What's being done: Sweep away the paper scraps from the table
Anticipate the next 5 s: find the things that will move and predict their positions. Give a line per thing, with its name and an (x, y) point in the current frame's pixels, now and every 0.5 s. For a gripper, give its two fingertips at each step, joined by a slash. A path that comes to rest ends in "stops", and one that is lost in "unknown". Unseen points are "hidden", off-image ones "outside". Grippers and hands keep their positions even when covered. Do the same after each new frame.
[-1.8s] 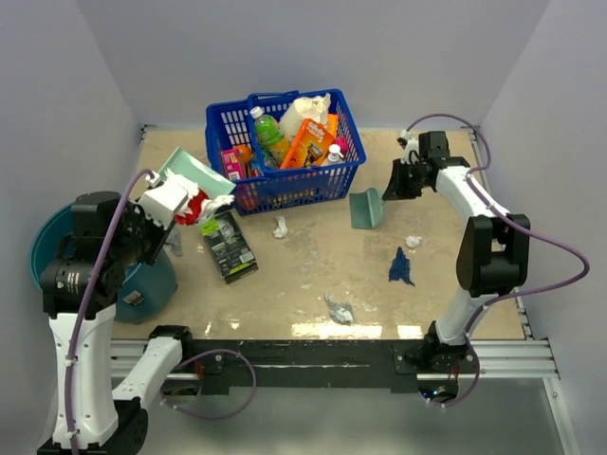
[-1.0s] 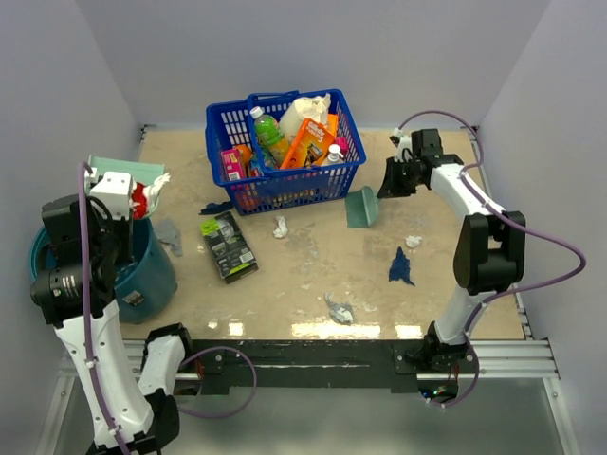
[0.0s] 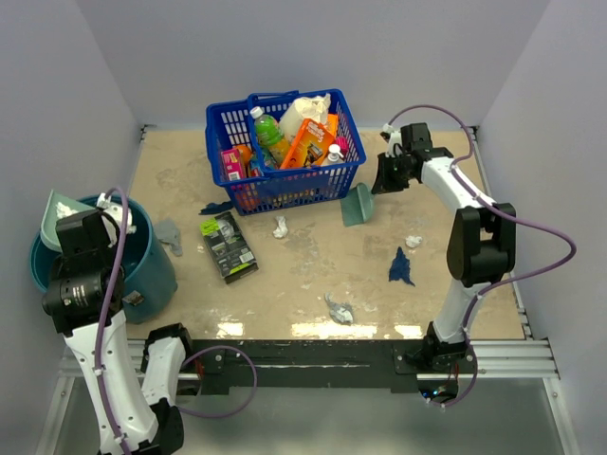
mint green dustpan: (76, 226) (62, 230) (57, 211) (57, 146) (175, 84) (222, 75) (234, 84) (229, 82) (227, 83) (245, 104) (284, 173)
green hand brush: (360, 203) (357, 199) (357, 199) (359, 199) (380, 193) (337, 293) (334, 296) (344, 238) (301, 223) (349, 233) (391, 223)
long white paper scrap: (124, 220) (133, 230) (122, 277) (119, 280) (119, 280) hidden (119, 280) (119, 280) (119, 280) (119, 280) hidden
crumpled white paper scrap: (280, 227) (280, 227) (280, 227) (280, 227) (280, 227) (280, 227) (280, 227) (280, 227) (286, 228) (328, 234) (351, 240)
small crumpled grey scrap: (340, 310) (340, 310) (340, 310) (340, 310) (340, 310) (340, 310) hidden (369, 253) (373, 248) stops
robot's left gripper: (61, 272)/(74, 275) (35, 263)/(45, 272) (19, 254)/(27, 265) (21, 187)/(32, 197) (132, 119)/(141, 128) (185, 110)/(192, 118) (192, 116)/(199, 125) (186, 115)/(193, 125) (181, 116)/(189, 125) (183, 118)/(190, 128) (249, 171)/(251, 181)
robot's right gripper: (374, 193)/(374, 193) (369, 189)/(370, 189) (369, 188)/(369, 188) (372, 189)/(372, 189) (394, 180)/(394, 180) (351, 272)/(351, 271) (342, 282)/(342, 281) (354, 224)/(354, 223) (309, 208)/(309, 207) (353, 208)/(354, 208) (395, 210)/(396, 210)

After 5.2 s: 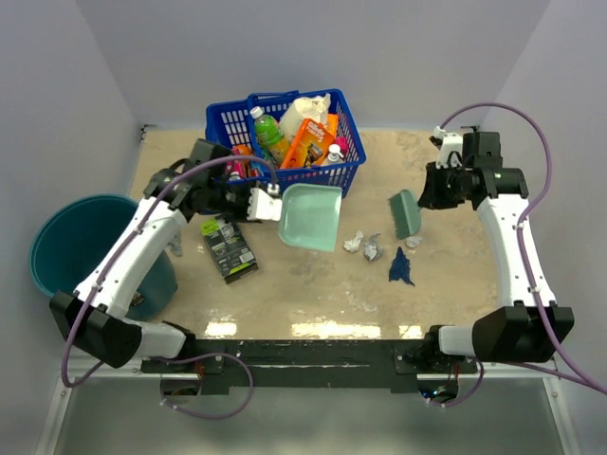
mint green dustpan: (307, 217) (317, 254) (314, 250) (341, 255) (335, 247) (329, 250) (329, 251) (332, 240) (333, 234) (336, 227) (337, 205)
green hand brush: (408, 212) (448, 228) (425, 234) (382, 234) (380, 220) (386, 231) (376, 238) (365, 227) (378, 206) (395, 193) (407, 204)
crumpled white paper scrap: (354, 242) (354, 242) (353, 243) (346, 258) (336, 252) (329, 253) (326, 255) (327, 246) (329, 241) (331, 236) (327, 214)
small white paper ball: (414, 242) (414, 242) (408, 242) (365, 248) (360, 244) (358, 240) (357, 238) (341, 221) (342, 221) (345, 215) (346, 193)
small crumpled grey scrap: (373, 248) (373, 248) (371, 249) (355, 254) (346, 247) (338, 250) (332, 254) (333, 246) (335, 240) (338, 235) (336, 216)
triangular dark blue scrap: (401, 268) (401, 268) (399, 268) (377, 266) (367, 259) (361, 257) (351, 254) (345, 243) (347, 238) (352, 234) (353, 215)
robot's left gripper: (265, 207)/(264, 217) (280, 238)/(278, 247) (277, 239)/(277, 247) (306, 243)/(306, 250) (299, 240)/(300, 247) (288, 240)/(288, 248) (292, 245)/(292, 253) (294, 244)/(295, 252) (297, 232)/(299, 239) (297, 235)/(299, 242) (299, 218)/(301, 226)
robot's right gripper: (422, 202)/(423, 202) (453, 213)/(454, 213) (432, 220)/(433, 220) (391, 219)/(392, 219) (394, 207)/(395, 207) (415, 221)/(415, 221) (383, 224)/(383, 224) (379, 218)/(379, 218) (381, 197)/(381, 197) (416, 178)/(417, 178) (418, 193)/(419, 193)

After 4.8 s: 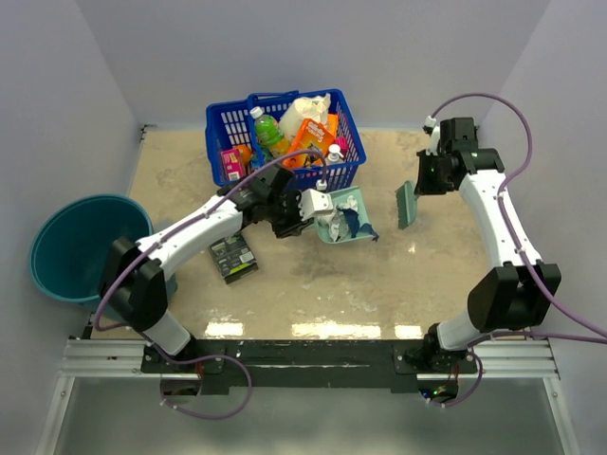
mint green dustpan: (341, 215) (328, 183) (285, 167) (239, 175) (180, 177) (110, 183) (65, 206) (59, 221) (52, 214) (52, 232) (46, 209)
green hand brush: (408, 203) (404, 208) (396, 211) (388, 210) (377, 210) (365, 207) stops
crumpled white paper scrap: (332, 226) (316, 189) (272, 172) (226, 177) (171, 180) (100, 181) (57, 203) hidden hidden hidden hidden
small white paper ball: (350, 203) (337, 172) (292, 155) (242, 162) (181, 163) (111, 170) (69, 192) hidden hidden hidden hidden
small crumpled grey scrap: (340, 225) (328, 196) (286, 184) (241, 194) (190, 197) (140, 194) hidden hidden hidden hidden hidden
triangular dark blue scrap: (357, 225) (345, 193) (302, 177) (254, 182) (199, 176) (136, 170) (93, 186) hidden hidden hidden hidden
robot's left gripper: (298, 225)/(300, 233) (287, 201)/(289, 209) (247, 187)/(251, 196) (195, 205)/(202, 214) (147, 221)/(157, 227) (101, 241)/(114, 243) (69, 262)/(83, 261) (55, 272)/(69, 273) (31, 261)/(44, 267) (13, 253)/(19, 265) (9, 232)/(15, 245)
robot's right gripper: (418, 192)/(419, 192) (415, 196)/(416, 196) (407, 197)/(408, 197) (400, 197)/(401, 197) (390, 197)/(390, 197) (377, 193)/(378, 193) stops

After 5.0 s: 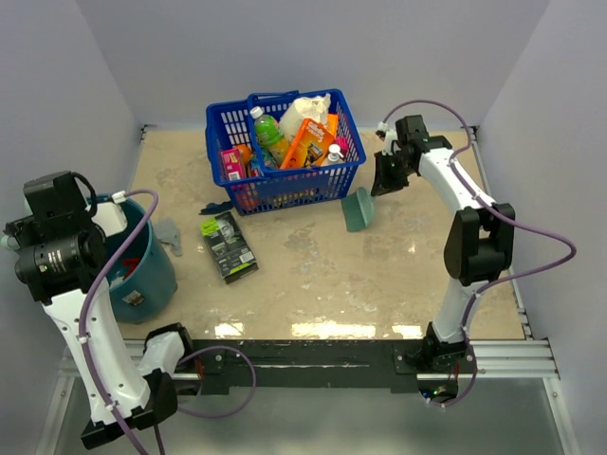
mint green dustpan: (46, 209) (73, 157) (84, 110) (85, 100) (99, 92) (104, 89) (109, 94) (114, 95) (122, 95) (136, 95) (141, 96)
green hand brush: (360, 207) (326, 211) (239, 196) (182, 193) (195, 198) (200, 205) (169, 196) (164, 213) (182, 238) (203, 252) (228, 267)
large flat grey scrap: (169, 235) (169, 235) (169, 235) (169, 235) (169, 235) (169, 235) (167, 237) (166, 243) (178, 257) (201, 279) (204, 288)
narrow dark blue scrap: (216, 208) (216, 208) (216, 208) (216, 208) hidden hidden (185, 245) (187, 248) (197, 257) (215, 267) hidden
robot's left gripper: (10, 230)/(17, 242) (40, 205)/(51, 214) (60, 169)/(75, 172) (85, 167)/(100, 169) (95, 156)/(109, 158) (98, 155)/(112, 157) (102, 161)/(116, 163) (106, 159)/(120, 162) (115, 161)/(128, 164) (125, 155)/(138, 159) (126, 155)/(138, 160)
robot's right gripper: (375, 194)/(375, 194) (336, 203)/(336, 203) (243, 185)/(244, 184) (194, 192)/(194, 191) (204, 194)/(205, 194) (199, 213)/(199, 212) (186, 199)/(186, 199) (175, 213)/(176, 213) (196, 235)/(197, 234) (218, 247)/(218, 246) (239, 259)/(239, 258)

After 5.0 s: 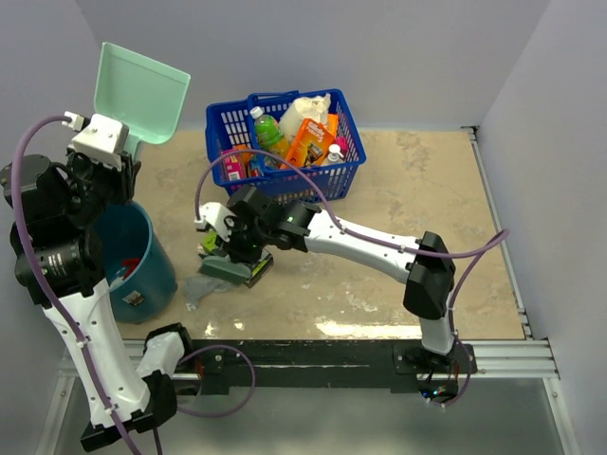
mint green dustpan: (141, 96) (143, 94) (143, 94) (143, 92) (150, 96) (152, 97) (152, 100) (158, 94) (165, 90) (177, 90) (233, 107)
green hand brush: (227, 267) (258, 252) (237, 247) (205, 266) (308, 233) (228, 260) (204, 262) (248, 246) (254, 245) (279, 250) (336, 235)
large flat grey scrap: (204, 288) (204, 290) (204, 290) (204, 290) (309, 258) (337, 242) (337, 242) (337, 242) (337, 242) (337, 241) (343, 239)
narrow dark blue scrap: hidden (212, 272) (212, 272) (212, 272) (212, 272) (212, 272) hidden (278, 264) (278, 264) (283, 263) (326, 262)
black and green box: (236, 254) (233, 247) (224, 237) stops
robot's left gripper: (126, 155)/(138, 160) (129, 153)/(142, 157) (130, 153)/(142, 158) (129, 151)/(141, 156) (133, 153)/(145, 158) (135, 154)/(147, 159) (132, 159)/(144, 164) (137, 150)/(148, 155) (146, 146)/(157, 151) (151, 143)/(161, 149) (205, 146)/(212, 154)
robot's right gripper: (234, 257)/(234, 256) (265, 244)/(265, 243) (244, 241)/(244, 240) (217, 255)/(217, 254) (322, 224)/(322, 224) (240, 247)/(240, 246) (214, 249)/(214, 249) (307, 242)/(307, 241) (261, 228)/(261, 228) (294, 237)/(294, 237) (355, 228)/(355, 228)

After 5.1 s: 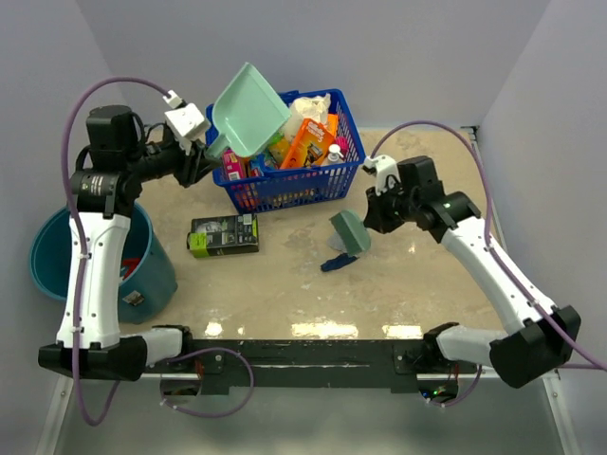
mint green dustpan: (249, 112) (313, 233) (290, 283) (285, 278) (296, 270) (308, 262) (307, 261) (305, 260) (306, 260) (306, 260) (303, 254)
green hand brush: (353, 230) (382, 201) (390, 206) (383, 206) (363, 218) (343, 223) (362, 218) (387, 233) (388, 262) (377, 266) (363, 248)
large flat grey scrap: (344, 239) (348, 237) (348, 237) (348, 237) (343, 242) (328, 260) (327, 260) (325, 256) (325, 256) (322, 255) (312, 250)
narrow dark blue scrap: (339, 262) (339, 262) (339, 262) (339, 262) (339, 264) (345, 273) (350, 271) (350, 271) (349, 271) (343, 269) (331, 260)
robot's left gripper: (216, 152)/(222, 161) (268, 230)/(267, 240) (248, 275)/(248, 283) (243, 275)/(245, 283) (253, 269)/(255, 276) (269, 261)/(271, 269) (265, 257)/(268, 271) (261, 254)/(264, 268) (262, 264)/(263, 271) (259, 264)/(260, 269) (256, 253)/(257, 258)
robot's right gripper: (366, 222)/(366, 222) (395, 197)/(396, 197) (401, 202)/(401, 201) (392, 200)/(393, 199) (367, 214)/(368, 214) (354, 212)/(355, 212) (380, 206)/(381, 206) (399, 223)/(400, 223) (398, 259)/(398, 258) (382, 254)/(382, 253) (376, 238)/(376, 237)

